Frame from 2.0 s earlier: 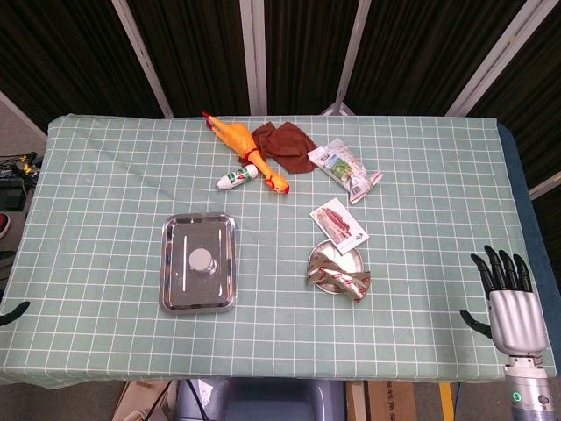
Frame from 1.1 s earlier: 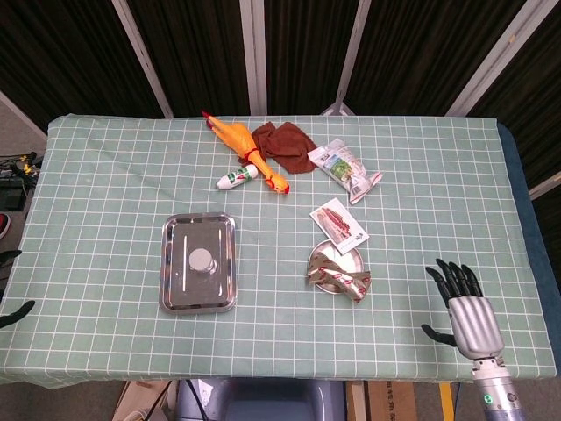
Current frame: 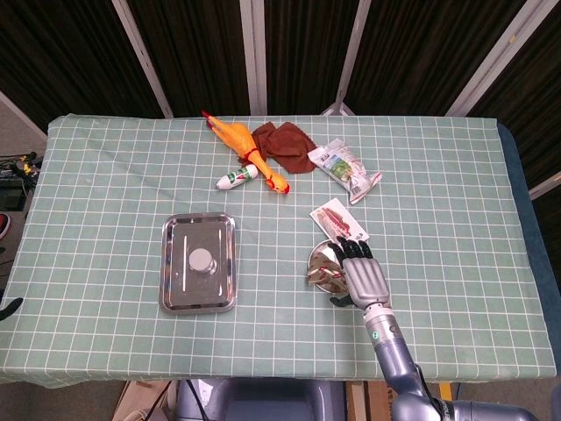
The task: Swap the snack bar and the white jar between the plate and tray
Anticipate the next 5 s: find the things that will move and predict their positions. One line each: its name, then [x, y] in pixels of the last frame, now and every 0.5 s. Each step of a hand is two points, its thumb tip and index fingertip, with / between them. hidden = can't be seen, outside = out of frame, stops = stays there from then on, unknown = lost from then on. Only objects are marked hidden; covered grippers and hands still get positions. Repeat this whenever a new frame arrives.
gold and red wrapped snack bar: [339, 277] [339, 277] [339, 277] [335, 277] [305, 258] [273, 243] [261, 235] stops
left robot hand: [22, 299]/[1, 249] [21, 299]/[0, 249] [22, 299]/[2, 249] [22, 299]/[2, 249] [21, 299]/[0, 249] [20, 298]/[0, 248] [20, 299]/[1, 248] [18, 299]/[0, 248] [30, 296]/[10, 246] [66, 281]/[61, 229] [117, 275]/[126, 228]
right robot hand: [330, 299]/[329, 244] [334, 296]/[333, 250] [340, 291]/[340, 258] [342, 287]/[339, 261] [310, 268]/[310, 243] [280, 255]/[278, 231] [266, 248]/[263, 224] [263, 243]/[254, 210] [298, 252]/[290, 208] [434, 268]/[444, 221] [472, 299]/[488, 249]

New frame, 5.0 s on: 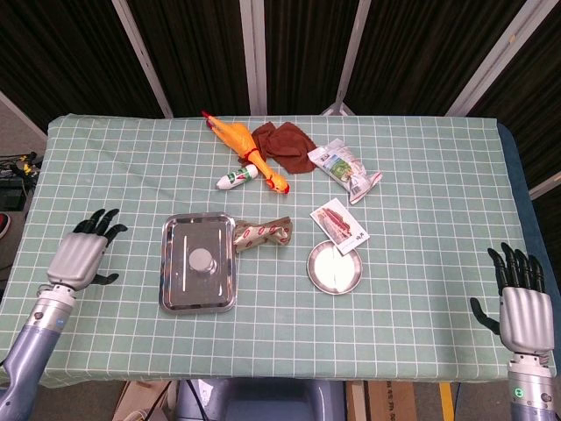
small white jar: [202, 261] [202, 261] [202, 261] [202, 260] [186, 261] [181, 263] [181, 264] [181, 264] [186, 261] [214, 262] [257, 274]
left robot hand: [117, 275]/[126, 228] [159, 277]/[167, 233] [180, 279]/[193, 239] [192, 275]/[202, 243] [195, 275]/[208, 245] [188, 277]/[202, 241] [177, 279]/[191, 244] [177, 276]/[189, 245] [182, 273]/[194, 243] [210, 273]/[222, 247] [254, 285]/[269, 260]
right robot hand: [472, 299]/[488, 249] [479, 296]/[498, 246] [480, 294]/[501, 245] [483, 293]/[506, 245] [483, 293]/[505, 245] [483, 293]/[506, 245] [483, 293]/[506, 245] [482, 293]/[507, 245] [481, 293]/[507, 246] [482, 292]/[508, 245] [487, 292]/[513, 245]

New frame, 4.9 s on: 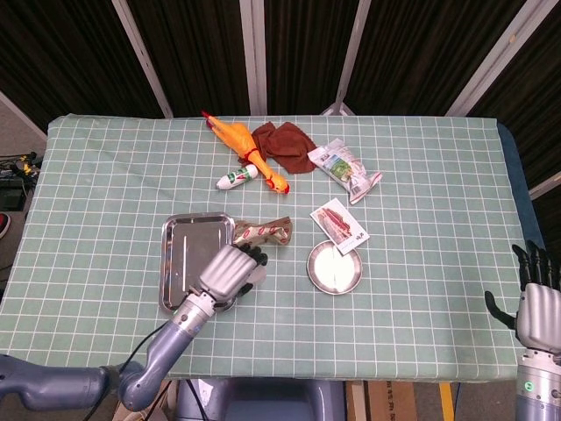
gold and red wrapped snack bar: [262, 233] [262, 233] [262, 233] [262, 233] [262, 233] [262, 233] [262, 233] [266, 235] [276, 234] [204, 236] [186, 248]
small white jar: [255, 274] [266, 275] [275, 277] stops
left robot hand: [252, 285]/[266, 260] [263, 286]/[278, 260] [270, 288]/[286, 261] [266, 290]/[283, 259] [258, 281]/[273, 247] [251, 264]/[264, 226] [252, 254]/[263, 217] [256, 250]/[267, 221] [265, 248]/[277, 220] [191, 252]/[203, 223] [175, 261]/[187, 235]
right robot hand: [486, 292]/[513, 245] [489, 293]/[516, 246] [489, 293]/[515, 247] [488, 295]/[513, 248] [486, 297]/[510, 249] [482, 298]/[505, 251] [487, 296]/[511, 249] [489, 296]/[513, 249] [488, 296]/[514, 249] [478, 299]/[501, 252] [476, 299]/[498, 253]

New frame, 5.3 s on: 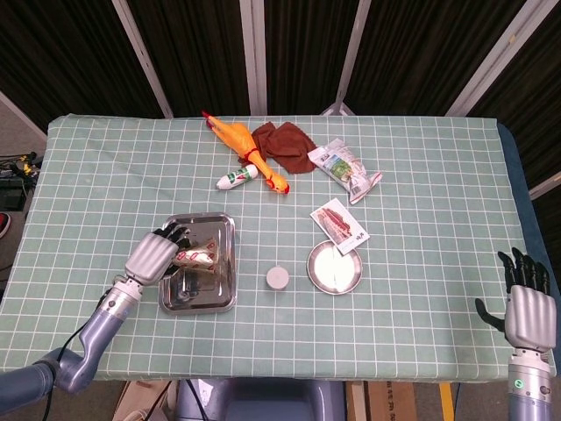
small white jar: [278, 278] [278, 278] [278, 278] [278, 278] [278, 278] [278, 278] [278, 278] [278, 278] [279, 275] [289, 262] [333, 252]
left robot hand: [178, 268]/[189, 243] [174, 274]/[188, 244] [136, 264]/[142, 228] [63, 277]/[59, 239] [43, 277]/[34, 240] [42, 275]/[33, 239] [42, 274]/[32, 238] [43, 273]/[31, 237] [43, 274]/[31, 238] [37, 271]/[24, 236] [41, 273]/[29, 238]
right robot hand: [477, 299]/[499, 253] [475, 302]/[496, 253] [452, 304]/[466, 252] [371, 303]/[361, 247] [298, 313]/[279, 262] [281, 304]/[263, 257] [276, 299]/[263, 261] [273, 295]/[265, 268] [273, 289]/[268, 265] [283, 276]/[278, 252] [326, 265]/[323, 241]

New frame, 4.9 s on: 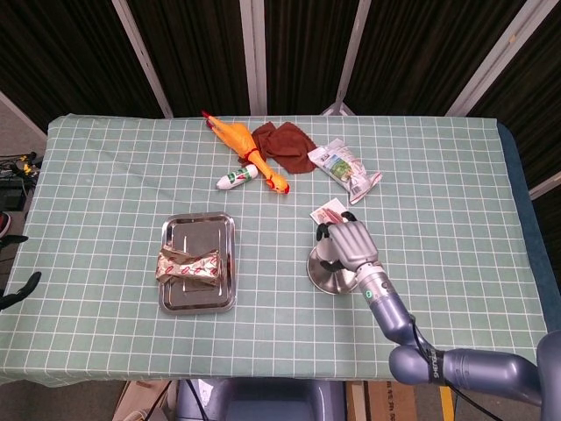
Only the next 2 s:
small white jar: [329, 249] [348, 261] stops
left robot hand: [40, 273]/[28, 238] [43, 274]/[32, 239] [41, 274]/[31, 239] [36, 277]/[25, 241] [40, 284]/[31, 247]
right robot hand: [321, 263]/[318, 239] [345, 274]/[340, 249] [358, 276]/[352, 227] [424, 269]/[430, 214] [459, 312]/[468, 257]

